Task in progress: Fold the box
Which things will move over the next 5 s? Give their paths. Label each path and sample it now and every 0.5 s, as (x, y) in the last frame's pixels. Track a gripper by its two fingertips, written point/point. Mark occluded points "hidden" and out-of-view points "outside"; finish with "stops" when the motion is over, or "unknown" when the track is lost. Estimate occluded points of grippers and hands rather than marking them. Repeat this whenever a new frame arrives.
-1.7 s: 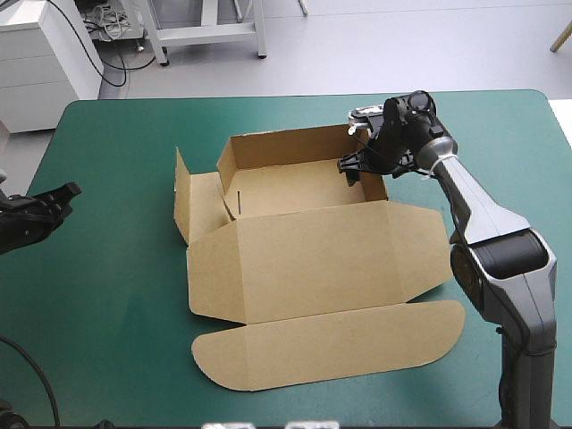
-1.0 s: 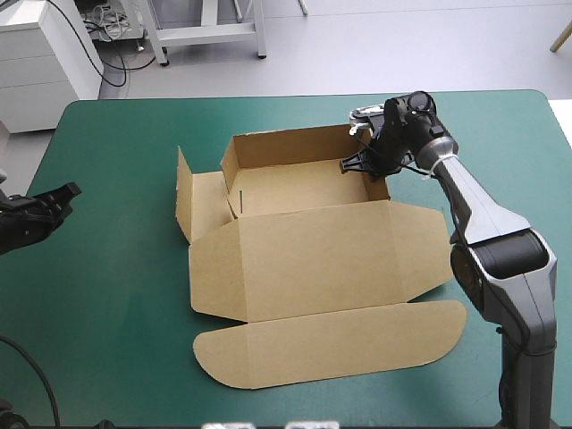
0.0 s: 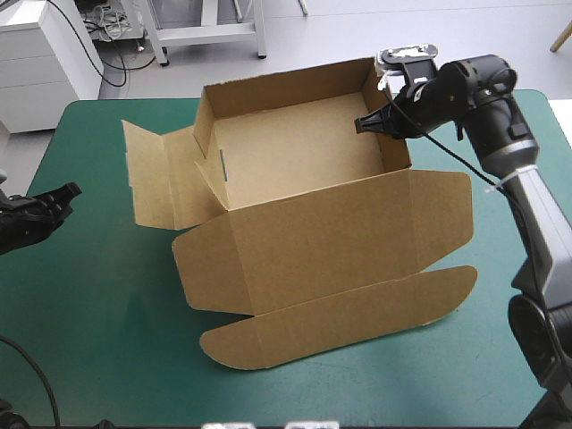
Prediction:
brown cardboard box: (305, 206) (291, 197) (286, 204) (299, 211) (310, 214) (315, 215) (312, 218) (312, 219) (315, 217) (315, 215) (316, 211)
left gripper: (75, 185)/(80, 190) (76, 188)/(80, 194) (117, 194)/(120, 199) (168, 186)/(170, 192) (186, 172)/(188, 178) (191, 157)/(195, 164) (196, 154)/(200, 161) (207, 165)/(210, 172) (221, 172)/(223, 179) (224, 168)/(226, 175) (224, 153)/(227, 161)
right gripper: (390, 133)/(397, 132) (399, 123)/(407, 122) (394, 123)/(402, 122) (386, 128)/(393, 128) (384, 131)/(391, 130) (383, 132)/(390, 131) (373, 133)/(380, 132) (364, 132)/(371, 130) (361, 130)/(368, 128) (350, 133)/(357, 131) (346, 134)/(353, 131)

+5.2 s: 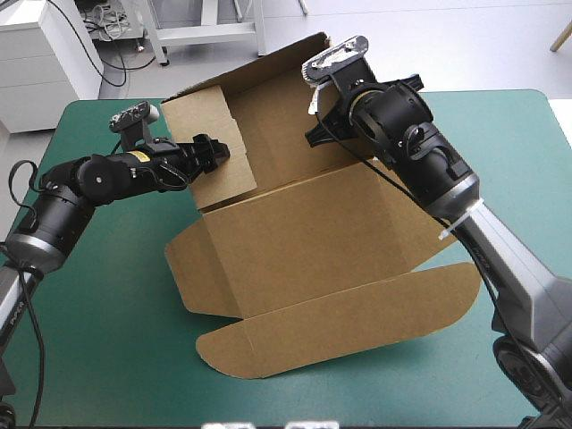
brown cardboard box: (316, 209) (329, 220) (323, 244) (317, 268) (314, 281) stops
left gripper: (225, 148)/(228, 156) (201, 173)/(210, 174) (213, 185)/(221, 186) (226, 197)/(233, 198) (226, 202)/(249, 204) (216, 191)/(257, 195) (205, 164)/(248, 170) (189, 128)/(229, 137) (167, 170)/(197, 191) (139, 281)/(153, 317) (132, 321)/(144, 366)
right gripper: (346, 133)/(353, 131) (358, 139)/(365, 137) (366, 165)/(373, 163) (373, 191)/(380, 190) (368, 207)/(391, 202) (356, 207)/(402, 200) (361, 202)/(412, 196) (378, 198)/(425, 191) (375, 200)/(423, 193) (357, 208)/(409, 201) (350, 210)/(400, 205)

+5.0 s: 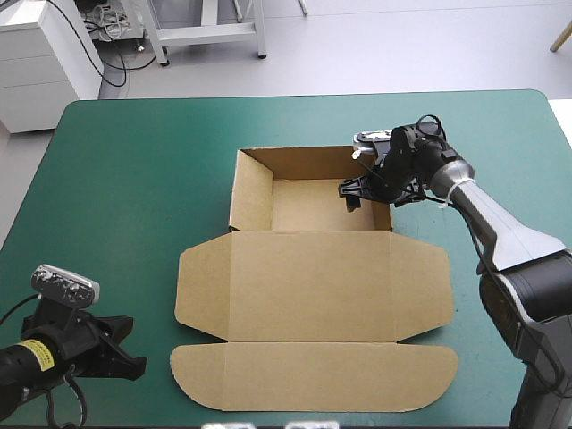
brown cardboard box: (314, 281) (366, 254) (431, 231) (523, 230) (515, 240) (500, 239) stops
left gripper: (131, 322)/(144, 366) (131, 323)/(143, 367) (131, 324)/(143, 368) (131, 324)/(143, 368) (131, 324)/(143, 368) (131, 324)/(143, 368) (131, 324)/(143, 368) (131, 320)/(143, 365) (131, 317)/(143, 362) (129, 324)/(140, 378) (125, 333)/(137, 401)
right gripper: (350, 210)/(399, 205) (416, 182)/(442, 179) (470, 158)/(477, 157) outside outside (569, 184)/(570, 198) outside outside (427, 193)/(456, 170) (434, 249)/(458, 208) (444, 327)/(464, 264)

